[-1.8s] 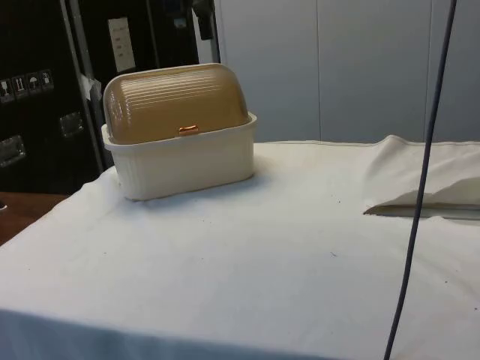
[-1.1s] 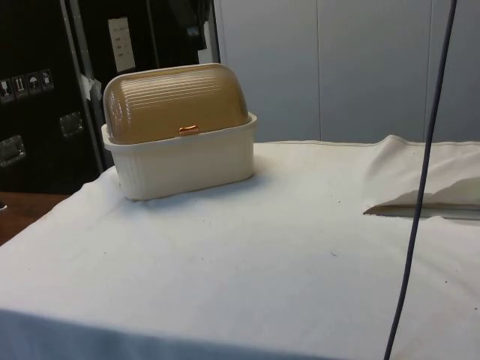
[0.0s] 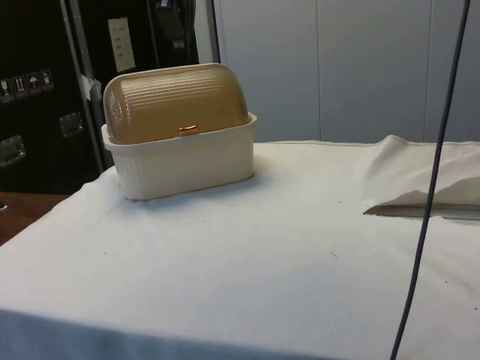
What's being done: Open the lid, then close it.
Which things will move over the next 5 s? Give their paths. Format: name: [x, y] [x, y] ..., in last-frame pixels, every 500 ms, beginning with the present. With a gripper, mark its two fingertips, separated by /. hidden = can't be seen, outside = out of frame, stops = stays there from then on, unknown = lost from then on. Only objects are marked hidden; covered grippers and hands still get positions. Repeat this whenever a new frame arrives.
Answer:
black robot gripper: [179, 58]/[179, 49] [178, 76]/[177, 70] [175, 94]/[175, 91] [180, 104]/[180, 101] [184, 115]/[184, 112] [187, 124]/[188, 121] [189, 131]/[190, 127] [191, 137]/[191, 133] [195, 141]/[195, 137] stops

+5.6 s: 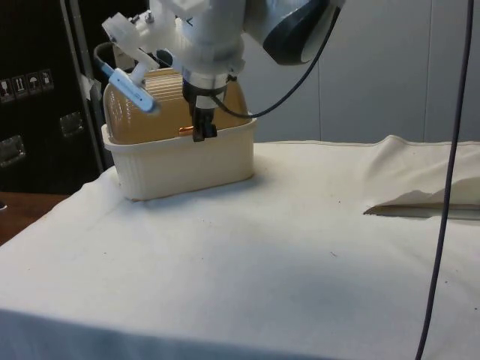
black robot gripper: [198, 140]/[199, 137] [198, 142]/[199, 138] [198, 144]/[199, 140] [197, 146]/[197, 142] [194, 146]/[195, 142] [193, 144]/[194, 141] [190, 142]/[191, 138] [187, 139]/[188, 136] [185, 138]/[186, 134] [185, 136]/[186, 132] [183, 130]/[183, 126]

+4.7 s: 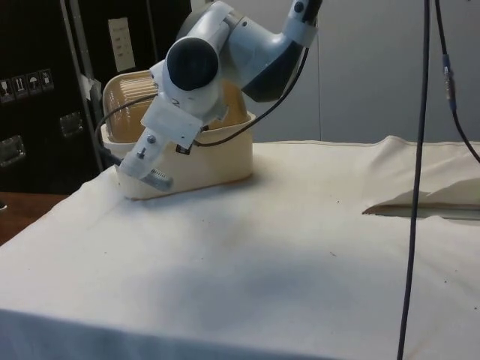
translucent amber box lid: [176, 103] [175, 101] [175, 97] [174, 93] stops
black robot gripper: [185, 135]/[185, 131] [181, 127]/[182, 123] [178, 111]/[178, 108] [174, 95]/[175, 92] [171, 85]/[172, 82] [170, 78]/[171, 75] [169, 74]/[170, 71] [169, 73]/[171, 71] [167, 71]/[170, 69] [165, 69]/[168, 67] [164, 67]/[167, 65]

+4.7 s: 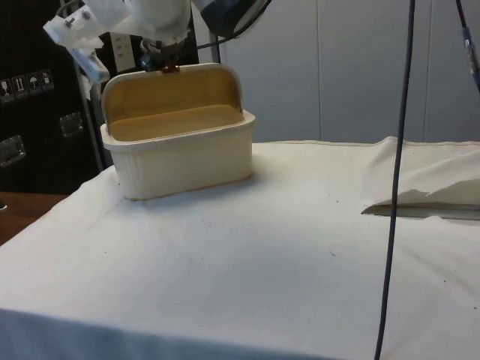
black robot gripper: [164, 68]/[167, 67] [163, 66]/[167, 65] [163, 63]/[166, 62] [163, 60]/[166, 59] [164, 57]/[167, 57] [170, 55]/[173, 54] [173, 53]/[176, 53] [170, 55]/[173, 54] [167, 56]/[170, 55] [166, 57]/[169, 57] [166, 62]/[169, 62]

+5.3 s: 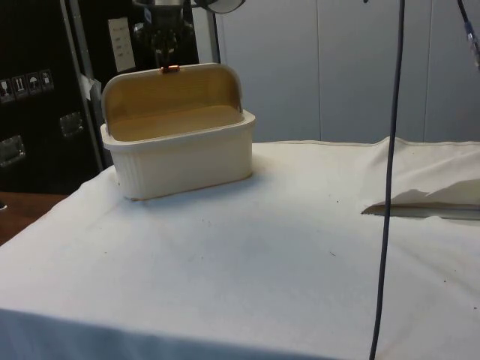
translucent amber box lid: [173, 94] [173, 94] [173, 93] [173, 91] [173, 90] [174, 90] [175, 99] [176, 104] stops
black robot gripper: [164, 67]/[167, 67] [165, 70]/[168, 70] [166, 73]/[169, 73] [167, 76]/[169, 76] [167, 79]/[169, 79] [166, 85]/[169, 85] [167, 92]/[171, 92] [172, 99]/[176, 99] [179, 106]/[182, 106] [180, 112]/[184, 111] [180, 113]/[184, 112]

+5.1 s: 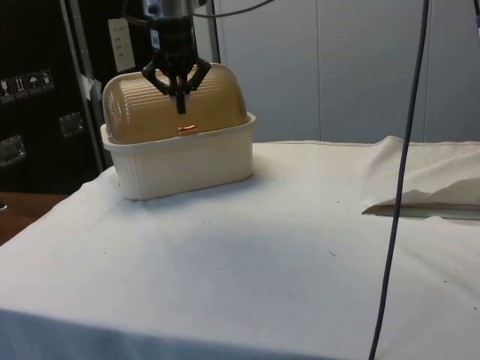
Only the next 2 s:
black robot gripper: [180, 113]/[184, 112] [180, 114]/[184, 114] [180, 116]/[184, 116] [180, 119]/[184, 119] [179, 123]/[184, 124]

